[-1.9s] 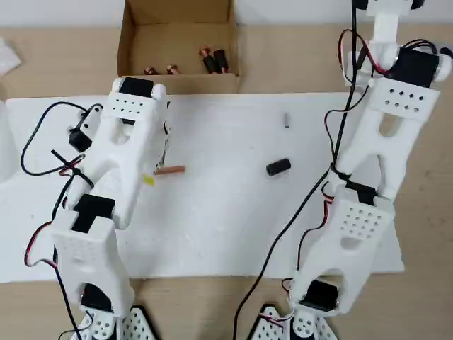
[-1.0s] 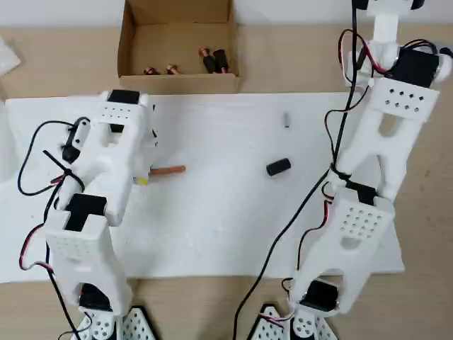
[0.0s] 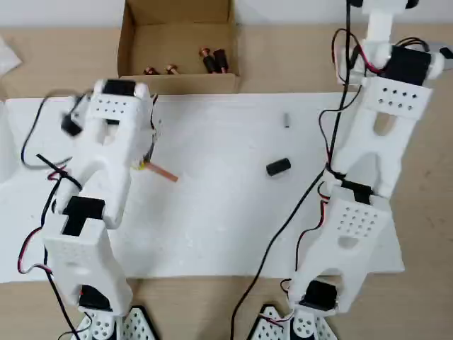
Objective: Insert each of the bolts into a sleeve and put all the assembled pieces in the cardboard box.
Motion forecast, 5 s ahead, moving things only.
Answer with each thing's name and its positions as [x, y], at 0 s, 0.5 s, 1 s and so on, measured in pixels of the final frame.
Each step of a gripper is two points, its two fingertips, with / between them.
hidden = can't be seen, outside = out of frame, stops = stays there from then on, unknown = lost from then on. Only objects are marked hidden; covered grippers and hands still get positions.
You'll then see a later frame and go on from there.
copper bolt: [159, 171] [139, 127] [137, 131] [124, 174] [118, 184] [117, 186] [116, 188] stops
left gripper: [144, 160]/[142, 169] [131, 109]/[141, 107] [131, 107]/[145, 106] [117, 151]/[132, 152] [114, 162]/[127, 164] [113, 163]/[126, 165] stops
right gripper: [360, 67]/[352, 65] [325, 76]/[316, 76] [301, 119]/[291, 118] [294, 142]/[281, 138] [293, 162]/[275, 151] [288, 165]/[270, 153] [283, 167]/[264, 154] [278, 170]/[259, 156] [282, 174]/[266, 159] [283, 175]/[271, 160] [284, 174]/[273, 161]

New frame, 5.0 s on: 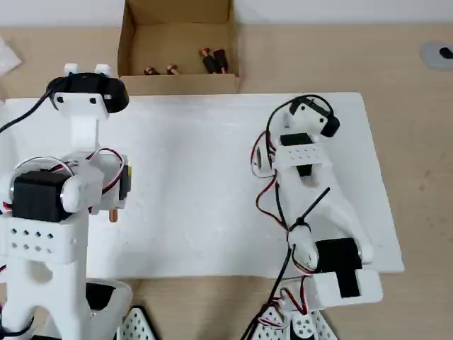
copper bolt: [115, 190] [115, 195] [114, 190] [109, 171] [67, 135] [54, 99] [91, 75] [137, 67] [181, 90] [194, 106] [199, 105]
black sleeve: hidden hidden hidden hidden [194, 107] [173, 133] [175, 134] [198, 131] [201, 136] [201, 139] [201, 142]
left gripper: [111, 166]/[125, 166] [112, 170]/[125, 171] [110, 165]/[124, 166] [102, 150]/[118, 151] [50, 118]/[71, 114] [24, 89]/[47, 78] [61, 66]/[82, 54] [112, 54]/[133, 44] [163, 72]/[185, 68] [182, 87]/[203, 86] [189, 88]/[209, 84]
right gripper: [284, 174]/[273, 161] [285, 174]/[276, 161] [272, 149]/[262, 140] [229, 103]/[215, 103] [204, 102]/[184, 107] [182, 124]/[163, 136] [183, 124]/[165, 139] [205, 121]/[187, 133] [209, 128]/[190, 138] [210, 130]/[191, 141] [210, 132]/[192, 144]

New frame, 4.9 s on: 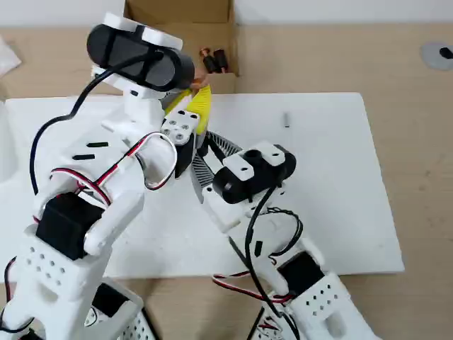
copper bolt: [199, 105] [198, 106] [198, 110] [199, 111] [199, 108] [198, 107] [198, 107] [198, 107] [197, 108] [196, 111] [194, 119]
left gripper: [190, 88]/[209, 84] [188, 87]/[208, 84] [187, 90]/[207, 89] [190, 92]/[210, 90] [190, 91]/[215, 94] [183, 91]/[210, 94] [181, 88]/[192, 89] [190, 93]/[202, 96] [190, 93]/[212, 94] [185, 93]/[205, 90] [181, 100]/[203, 98]

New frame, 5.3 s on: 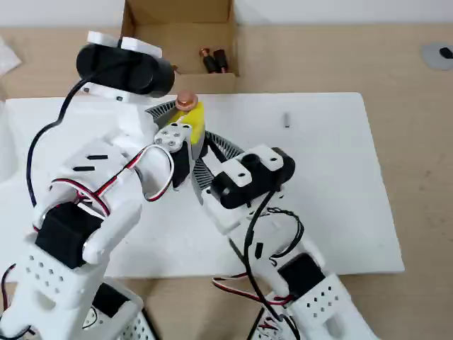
copper bolt: [193, 124] [197, 125] hidden hidden [206, 144] hidden hidden hidden hidden hidden [200, 63]
black sleeve: [200, 144] hidden hidden [204, 146] [207, 147] hidden hidden hidden hidden hidden [200, 64]
left gripper: [179, 102]/[202, 102] [193, 107]/[222, 110] [184, 102]/[216, 104] [160, 95]/[183, 95] [129, 101]/[136, 100] [103, 124]/[110, 125] [95, 140]/[102, 141] [98, 150]/[105, 151] [101, 160]/[108, 161] [95, 173]/[102, 173] [93, 184]/[100, 184]
right gripper: [207, 131]/[190, 146] [210, 134]/[191, 147] [209, 133]/[191, 147] [211, 135]/[193, 147] [210, 119]/[192, 127] [197, 71]/[182, 77] [196, 53]/[180, 58] [201, 56]/[184, 61] [207, 59]/[189, 64] [222, 55]/[205, 60] [296, 41]/[280, 44]

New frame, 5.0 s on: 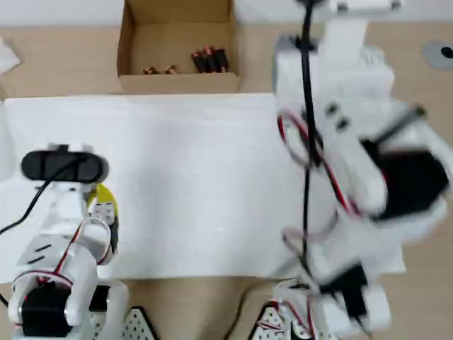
left gripper: [93, 184]/[100, 184] [89, 183]/[96, 182] [88, 200]/[94, 199] [87, 214]/[92, 214] [82, 216]/[88, 215] stops
right gripper: [296, 41]/[280, 44] [300, 168]/[282, 172] [292, 195]/[278, 198] [285, 216]/[275, 219] stops

